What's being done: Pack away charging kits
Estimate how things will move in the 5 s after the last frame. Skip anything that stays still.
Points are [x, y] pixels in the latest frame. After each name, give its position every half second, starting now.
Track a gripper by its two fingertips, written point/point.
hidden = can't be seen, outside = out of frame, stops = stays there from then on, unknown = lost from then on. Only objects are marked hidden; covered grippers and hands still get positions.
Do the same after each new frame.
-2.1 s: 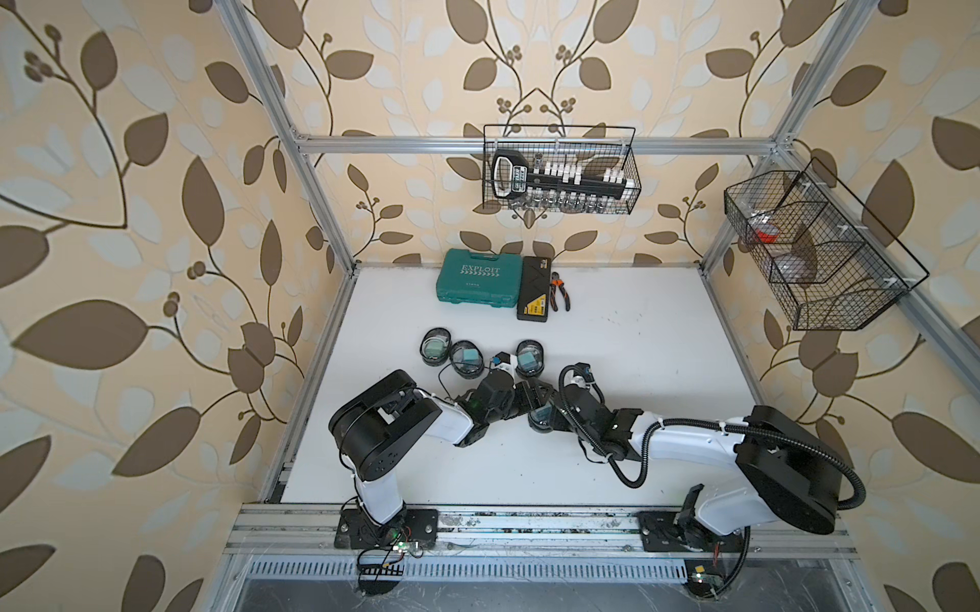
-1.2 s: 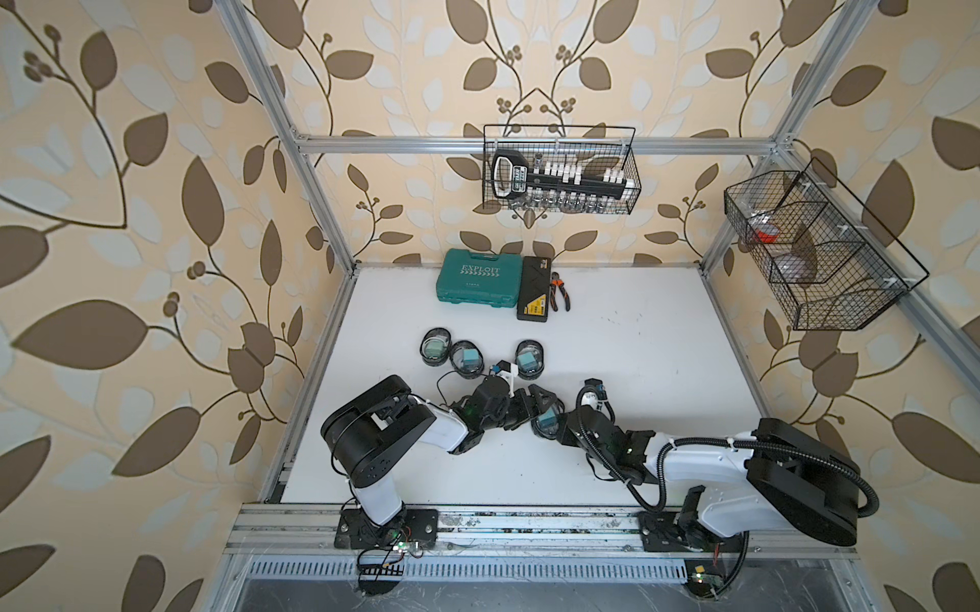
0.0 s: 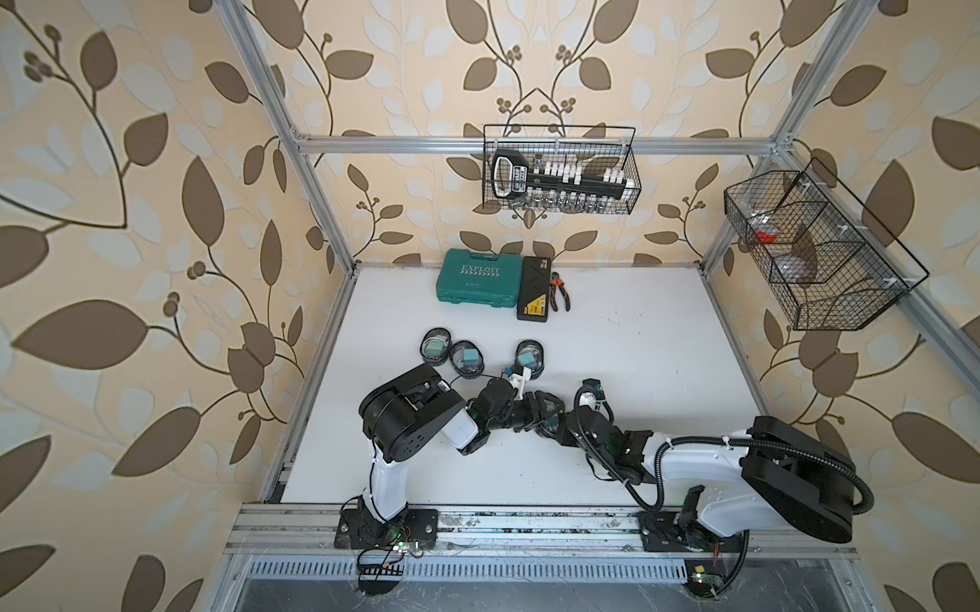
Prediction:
clear black-rimmed zip pouch with teal charger and cable: [550, 416] [550, 416] [542, 407] [518, 356] [494, 353] [490, 355] [483, 355] [481, 355] [480, 353] stops
robot's left gripper: [551, 414]/[563, 406] [552, 414]/[559, 410] [543, 402]/[550, 398] [521, 332]/[527, 335] [498, 338]/[502, 349] [499, 338]/[503, 351] [485, 337]/[488, 351] [485, 337]/[489, 350] [484, 336]/[489, 349] [482, 331]/[487, 343] [478, 330]/[483, 340]
robot's right gripper: [561, 417]/[562, 417] [561, 418]/[565, 418] [562, 389]/[582, 389] [521, 425]/[537, 403] [500, 411]/[513, 396] [476, 408]/[486, 395] [478, 400]/[488, 390] [466, 391]/[476, 382] [469, 383]/[474, 379] [470, 380]/[473, 377] [474, 371]/[474, 370]

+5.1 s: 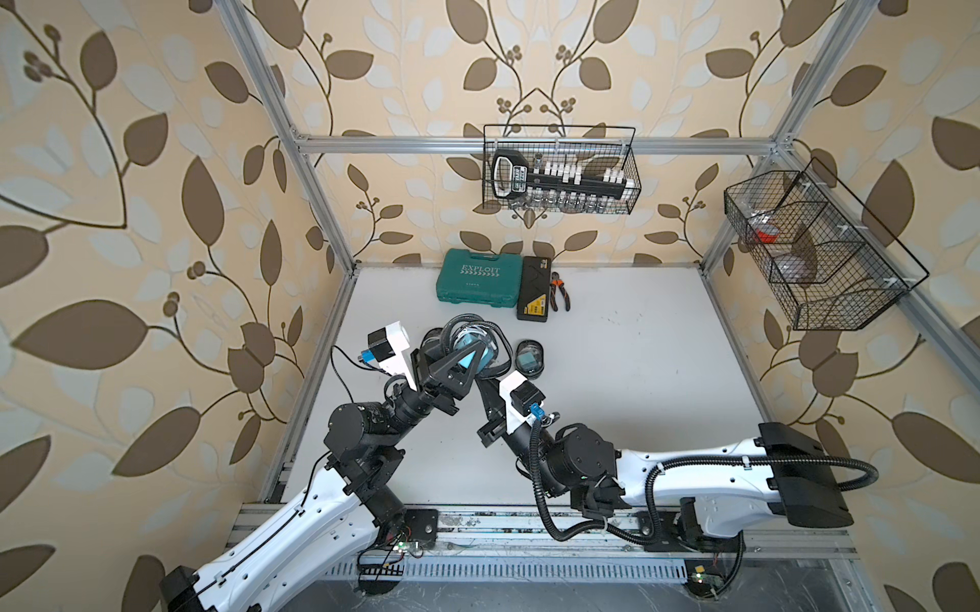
clear black-rimmed zip pouch with teal charger and cable: [476, 347] [473, 350] [474, 352] [488, 354] [505, 358] [515, 362] [518, 349] [511, 348] [511, 339] [516, 348] [522, 360]
robot's left gripper: [477, 330]/[482, 341] [472, 335]/[477, 344] [473, 336]/[478, 346] [492, 337]/[497, 347] [514, 355]/[520, 365] [524, 354]/[530, 364] [525, 343]/[539, 374] [512, 329]/[523, 352] [518, 326]/[524, 336] [520, 339]/[528, 347] [529, 352]/[538, 359]
robot's right gripper: [474, 370]/[475, 369] [486, 372]/[486, 371] [502, 355]/[502, 355] [514, 350]/[515, 350] [524, 341]/[524, 340] [528, 334]/[528, 334] [542, 322]/[542, 322] [533, 335]/[534, 335] [533, 325]/[533, 325] [539, 327]/[539, 327] [543, 332]/[543, 332]

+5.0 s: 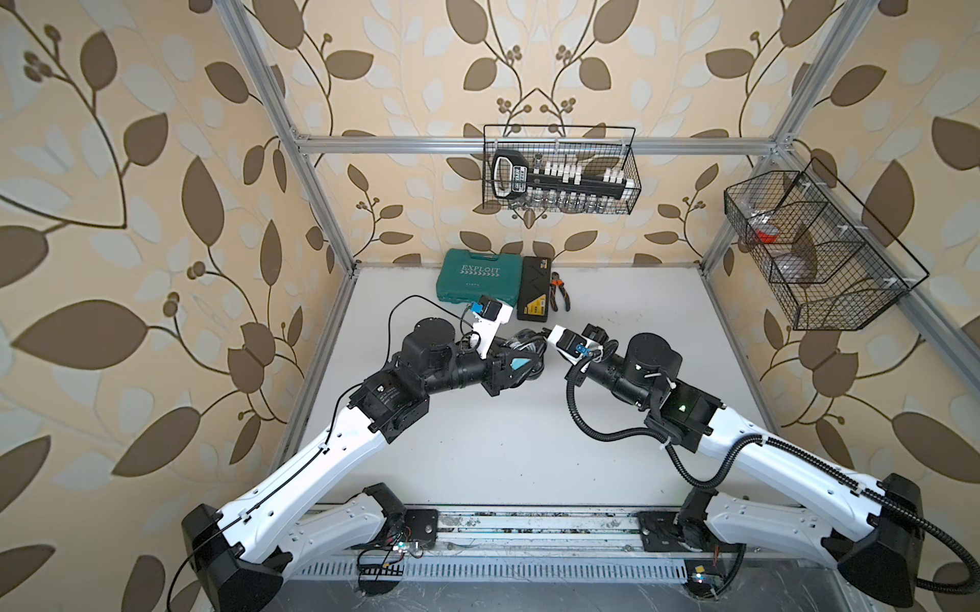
clear black-rimmed zip pouch with teal charger and cable: [522, 361] [524, 367] [525, 376] [556, 383] [575, 386] stops
robot's left gripper: [530, 352]/[539, 359] [535, 362]/[543, 369] [536, 378]/[545, 383] [539, 346]/[547, 344] [590, 380]/[599, 377] [582, 377]/[605, 364] [523, 368]/[554, 352] [381, 357]/[419, 341] [383, 365]/[420, 358] [396, 360]/[431, 357] [400, 358]/[436, 357]
robot's right gripper: [543, 332]/[543, 331] [535, 338]/[536, 338] [528, 367]/[528, 342] [562, 413]/[583, 366] [657, 328]/[702, 334] [653, 351]/[692, 363] [644, 346]/[681, 354] [640, 343]/[678, 350] [597, 322]/[630, 317] [649, 347]/[688, 354] [639, 352]/[677, 356]

